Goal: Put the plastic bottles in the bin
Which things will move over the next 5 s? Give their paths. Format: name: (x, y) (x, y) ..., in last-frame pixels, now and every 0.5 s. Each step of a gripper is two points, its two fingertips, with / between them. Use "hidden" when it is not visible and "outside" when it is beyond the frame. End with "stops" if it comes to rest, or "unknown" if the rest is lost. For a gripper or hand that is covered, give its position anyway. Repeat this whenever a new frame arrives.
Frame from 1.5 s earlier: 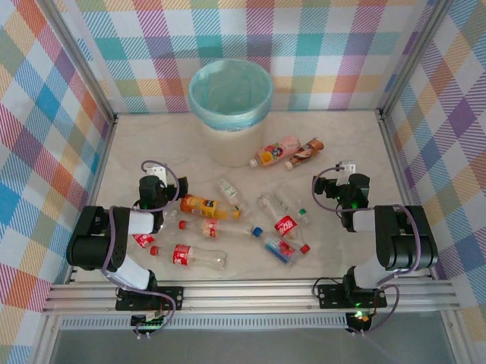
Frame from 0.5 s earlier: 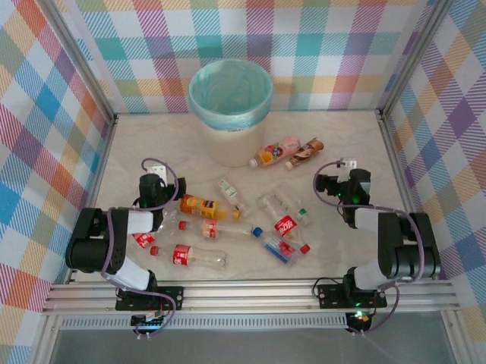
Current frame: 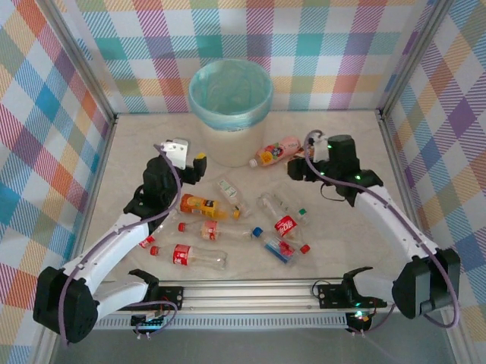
clear cola bottle with red label: (283, 221) (283, 221) (283, 221) (284, 221) (283, 221) (283, 219) (278, 178) (264, 124) (250, 79) (247, 74) (249, 88)
robot's left gripper: (180, 149)/(202, 154) (224, 165)/(239, 176) (222, 179)/(237, 190) (210, 187)/(227, 198) (207, 186)/(224, 197) (204, 185)/(222, 196) (197, 147)/(220, 156) (196, 82)/(223, 88) (202, 63)/(226, 67) (198, 67)/(220, 68) (205, 76)/(225, 76)
robot's right gripper: (290, 165)/(307, 163) (263, 197)/(275, 192) (258, 206)/(273, 199) (258, 207)/(272, 198) (257, 210)/(271, 200) (258, 207)/(270, 199) (255, 170)/(267, 162) (246, 98)/(261, 88) (234, 51)/(250, 40) (233, 57)/(246, 47) (233, 70)/(247, 60)

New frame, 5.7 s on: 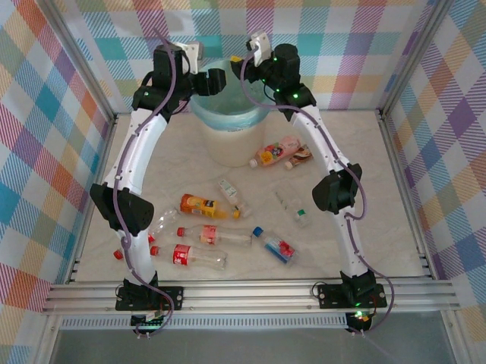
clear bottle with red and yellow label: (216, 234) (216, 234) (216, 234) (216, 234) (216, 234) (216, 234) (216, 234) (216, 235) (216, 235) (218, 231) (215, 219)
robot's left gripper: (201, 75)/(221, 75) (201, 81)/(221, 81) (180, 113)/(201, 113) (155, 171)/(178, 169) (146, 212)/(167, 202) (124, 221)/(145, 206) (120, 222)/(141, 207) (117, 225)/(139, 211) (118, 225)/(140, 211) (118, 224)/(141, 211) (111, 203)/(133, 191)
robot's right gripper: (233, 58)/(249, 47) (232, 61)/(248, 51) (208, 82)/(224, 66) (194, 171)/(202, 155) (195, 223)/(198, 208) (180, 232)/(184, 218) (180, 234)/(183, 221) (180, 238)/(183, 225) (182, 240)/(184, 230) (182, 238)/(184, 231) (170, 219)/(172, 211)

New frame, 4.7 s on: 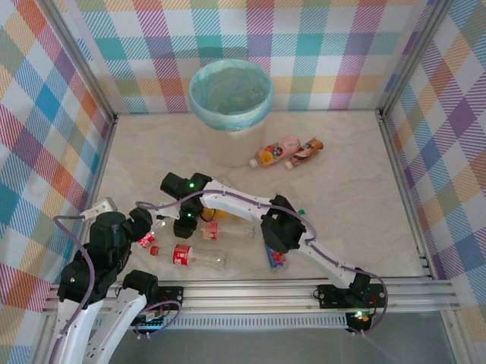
clear bottle with red and yellow label: (218, 231) (213, 213) (221, 139) (228, 86) (231, 82) (228, 103) hidden hidden hidden hidden (238, 115)
robot's left gripper: (118, 223)/(140, 210) (110, 196)/(132, 184) (125, 122)/(149, 112) (158, 75)/(182, 68) (171, 78)/(194, 73) (175, 84)/(197, 79) (175, 85)/(197, 80) (172, 97)/(195, 93) (148, 139)/(174, 134) (118, 185)/(143, 172) (108, 197)/(130, 180)
robot's right gripper: (181, 236)/(183, 229) (168, 212)/(170, 204) (180, 126)/(183, 117) (195, 48)/(201, 37) (211, 54)/(217, 47) (210, 65)/(218, 56) (211, 65)/(220, 55) (214, 61)/(224, 51) (203, 80)/(211, 67) (177, 179)/(183, 165) (172, 236)/(177, 217)

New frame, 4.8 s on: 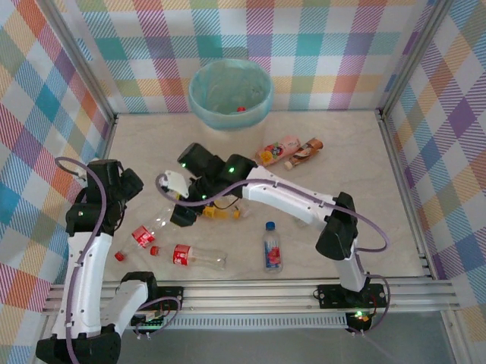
clear cola bottle with red label: (190, 256) (190, 256) (191, 252) (194, 230) (198, 208) (201, 186) (202, 166) (203, 147) (208, 115) (219, 82) (223, 92)
robot's left gripper: (107, 195)/(129, 179) (112, 204)/(134, 188) (109, 206)/(131, 189) (109, 199)/(132, 184) (143, 171)/(160, 160) (162, 158)/(170, 150) (171, 157)/(175, 153) (167, 131)/(171, 128) (169, 62)/(173, 58) (196, 34)/(202, 33) (214, 63)/(220, 64)
robot's right gripper: (173, 220)/(178, 203) (177, 262)/(184, 241) (183, 268)/(190, 247) (190, 264)/(195, 251) (196, 214)/(204, 201) (192, 198)/(199, 186) (193, 196)/(200, 185) (189, 189)/(205, 167) (239, 136)/(267, 118) (256, 139)/(285, 123) (258, 141)/(286, 127)

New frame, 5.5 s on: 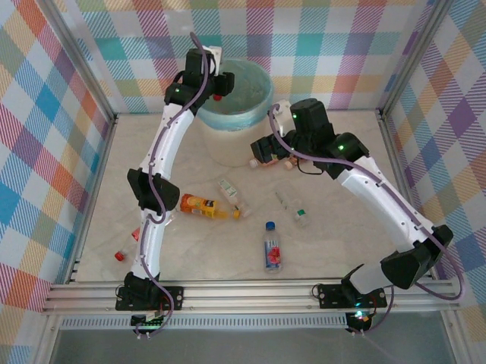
clear cola bottle with red label: (149, 231) (149, 231) (149, 231) (149, 231) (149, 231) (149, 232) (147, 231) (154, 211) (197, 171) (213, 146) (214, 124)
robot's left gripper: (213, 76)/(229, 78) (203, 60)/(222, 62) (155, 83)/(180, 83) (107, 153)/(127, 142) (116, 186)/(130, 170) (115, 185)/(129, 169) (114, 184)/(129, 167) (89, 146)/(107, 129) (150, 126)/(166, 114) (174, 130)/(189, 118) (188, 122)/(193, 118)
robot's right gripper: (256, 144)/(283, 130) (246, 135)/(271, 119) (219, 132)/(238, 114) (170, 186)/(177, 159) (171, 214)/(170, 187) (169, 235)/(161, 211) (168, 235)/(162, 219) (173, 216)/(171, 199) (222, 181)/(230, 167) (231, 170)/(241, 157) (227, 173)/(237, 159)

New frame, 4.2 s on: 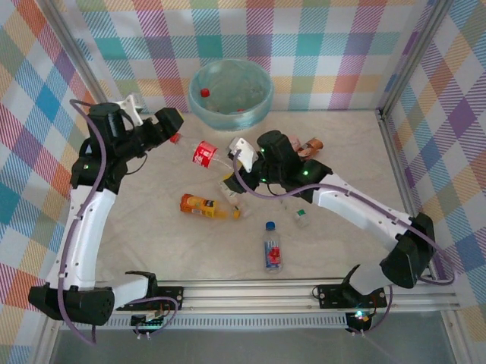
clear cola bottle with red label: (212, 158) (213, 135) (214, 113) (217, 91) (234, 84) (238, 82) (232, 78) (232, 88) (231, 95) stops
robot's left gripper: (166, 127)/(181, 115) (179, 128)/(192, 117) (189, 121)/(193, 117) (179, 62)/(185, 58) (216, 45)/(224, 45) (217, 41)/(227, 41) (208, 35)/(217, 34) (205, 36)/(214, 35) (210, 55)/(226, 56) (210, 59)/(220, 59) (209, 58)/(219, 58)
robot's right gripper: (225, 177)/(234, 163) (230, 171)/(240, 158) (227, 174)/(238, 158) (244, 157)/(269, 136) (263, 147)/(289, 127) (260, 148)/(285, 128) (258, 146)/(282, 126) (257, 146)/(280, 126) (254, 148)/(277, 127) (253, 149)/(275, 129) (250, 149)/(272, 130)

